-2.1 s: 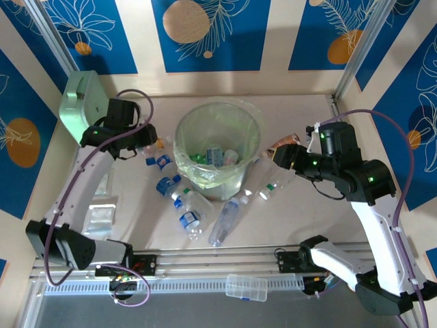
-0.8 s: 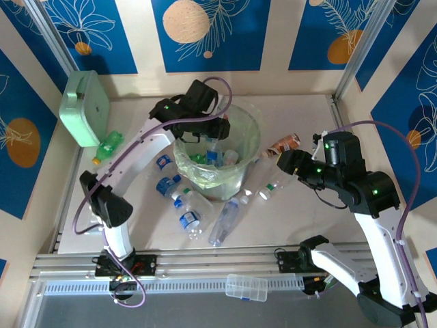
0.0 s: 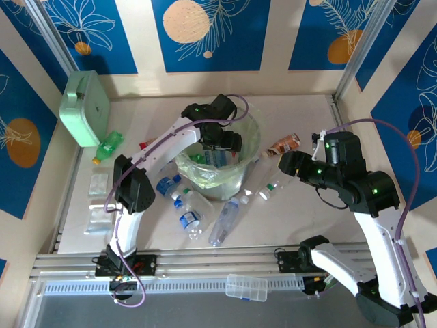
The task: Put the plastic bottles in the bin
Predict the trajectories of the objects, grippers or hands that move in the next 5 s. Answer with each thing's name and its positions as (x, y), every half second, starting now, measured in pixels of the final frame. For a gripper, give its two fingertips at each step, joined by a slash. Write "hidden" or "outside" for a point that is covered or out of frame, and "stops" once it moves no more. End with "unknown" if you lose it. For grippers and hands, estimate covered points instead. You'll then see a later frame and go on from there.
clear bottle with red label and blue cap: (225, 148) (231, 157) stops
bottle with orange and red label: (154, 146) (154, 146) (154, 146) (154, 146) (154, 146) (154, 145) (153, 143) (153, 141) (155, 136) (155, 128) (152, 117)
robot's left gripper: (218, 148)/(236, 150) (217, 143)/(238, 145) (200, 114)/(223, 117) (115, 116)/(138, 105) (126, 145)/(139, 123) (142, 154)/(145, 132) (148, 157)/(150, 136) (150, 146)/(152, 132) (154, 146)/(160, 129) (157, 139)/(162, 129) (151, 124)/(157, 114)
robot's right gripper: (283, 161)/(299, 168) (283, 161)/(300, 167) (280, 150)/(296, 154) (259, 147)/(278, 147) (267, 151)/(286, 151) (277, 155)/(297, 154) (282, 162)/(302, 162) (285, 167)/(306, 167) (288, 166)/(309, 166) stops

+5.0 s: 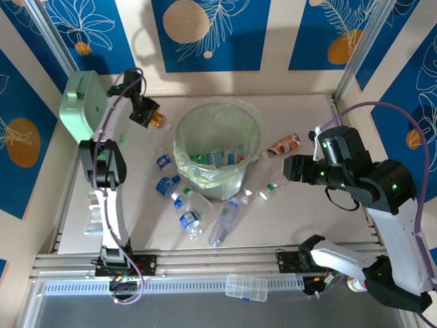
bottle with orange and red label: (152, 117) (150, 92) (197, 108) (216, 133) (221, 146) (221, 153) (221, 159) stops
robot's left gripper: (151, 123)/(157, 113) (145, 94)/(153, 82) (195, 106)/(206, 99) (213, 133)/(227, 128) (217, 144)/(230, 140) (214, 153)/(232, 149) (214, 149)/(234, 144) (204, 121)/(224, 118) (145, 124)/(170, 122) (119, 132)/(146, 129) (107, 135)/(135, 131)
robot's right gripper: (289, 165)/(310, 165) (280, 158)/(300, 159) (278, 158)/(297, 161) (283, 165)/(302, 169) (287, 165)/(306, 169) (290, 168)/(309, 172) (291, 165)/(310, 169) (290, 161)/(309, 168) (286, 171)/(302, 185) (280, 165)/(297, 179) (278, 173)/(291, 183)

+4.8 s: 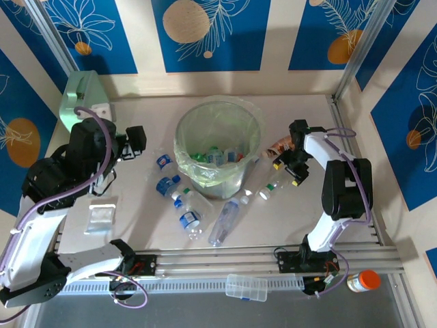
clear bottle with green label and white cap: (279, 182) (279, 182) (285, 175) (283, 129) (248, 115) (216, 127) (212, 148) (210, 155) stops
robot's left gripper: (110, 134)/(138, 129) (108, 136)/(136, 132) (119, 133)/(147, 131) (129, 146)/(154, 139) (111, 148)/(136, 136) (101, 150)/(126, 137) (98, 154)/(125, 141) (97, 154)/(125, 142) (100, 149)/(128, 138) (103, 149)/(125, 132) (92, 142)/(114, 132)
robot's right gripper: (280, 170)/(294, 182) (280, 175)/(290, 183) (289, 167)/(298, 175) (297, 125)/(307, 135) (238, 87)/(249, 91) (210, 121)/(223, 120) (205, 143)/(217, 141) (200, 152)/(217, 148) (199, 137)/(220, 134) (241, 117)/(264, 116) (275, 152)/(296, 154)

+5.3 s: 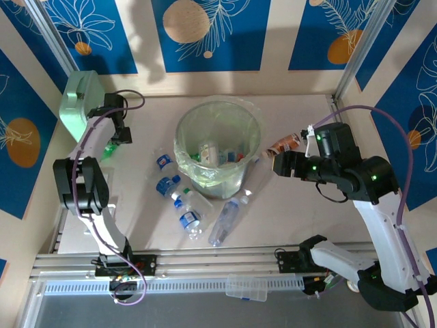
green bottle with yellow cap: (108, 147) (109, 147) (111, 146) (121, 140) (131, 134) (152, 129) (180, 124) (208, 120) (218, 127) (222, 137) (227, 146)
robot's left gripper: (98, 143)/(121, 141) (103, 139)/(124, 140) (104, 143)/(125, 145) (112, 144)/(125, 144) (125, 135)/(137, 133) (145, 121)/(158, 119) (167, 103)/(179, 102) (209, 103)/(221, 105) (220, 122)/(232, 124) (218, 135)/(233, 137) (215, 135)/(236, 138)
robot's right gripper: (278, 163)/(299, 166) (278, 168)/(300, 170) (273, 166)/(294, 169) (273, 163)/(293, 168) (278, 150)/(298, 157) (279, 141)/(297, 151) (273, 130)/(288, 143) (278, 135)/(292, 148) (280, 137)/(294, 150) (273, 129)/(288, 141) (270, 121)/(286, 132)

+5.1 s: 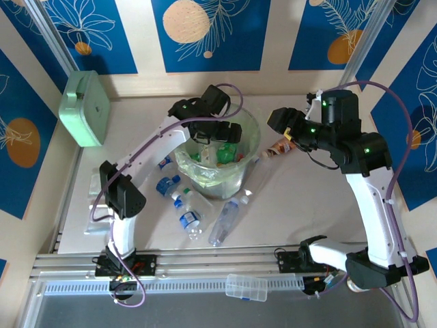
clear bottle with blue label and white cap: (163, 183) (163, 183) (163, 183) (163, 183) (163, 183) (163, 183) (162, 183) (162, 184) (160, 184) (157, 184) (153, 181)
robot's left gripper: (214, 134)/(236, 137) (204, 118)/(229, 121) (175, 112)/(201, 115) (101, 145)/(132, 137) (69, 176)/(100, 161) (98, 185)/(128, 173) (141, 200)/(159, 183) (149, 192)/(165, 177) (152, 191)/(164, 180) (153, 188)/(163, 180) (148, 185)/(157, 177)
robot's right gripper: (270, 120)/(286, 131) (266, 115)/(283, 123) (223, 134)/(240, 125) (171, 178)/(185, 156) (167, 197)/(181, 179) (171, 178)/(186, 162) (234, 140)/(249, 140) (261, 136)/(273, 139) (261, 132)/(273, 135) (257, 124)/(269, 128) (257, 114)/(269, 119)

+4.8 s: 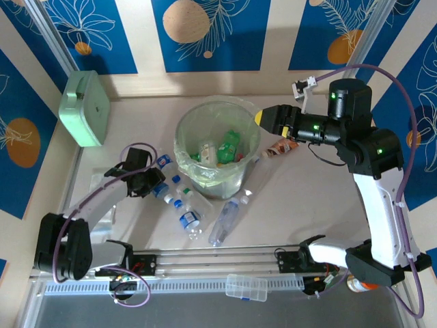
clear bottle with blue label and white cap: (155, 184) (149, 176) (136, 159) (139, 135) (169, 111) (203, 117) (222, 131) (230, 141) (238, 146) stops
robot's left gripper: (150, 188)/(160, 180) (143, 177)/(153, 169) (131, 160)/(141, 151) (135, 135)/(144, 127) (168, 110)/(178, 105) (206, 114)/(217, 110) (221, 134)/(233, 133) (216, 133)/(238, 131) (167, 84)/(190, 75) (130, 98)/(152, 80) (132, 97)/(154, 79)
robot's right gripper: (257, 117)/(269, 122) (257, 106)/(270, 110) (244, 96)/(258, 100) (245, 92)/(260, 95) (259, 95)/(275, 98) (281, 107)/(297, 111) (282, 113)/(298, 117) (276, 108)/(292, 112) (268, 120)/(281, 129) (274, 131)/(287, 140) (283, 130)/(296, 140)

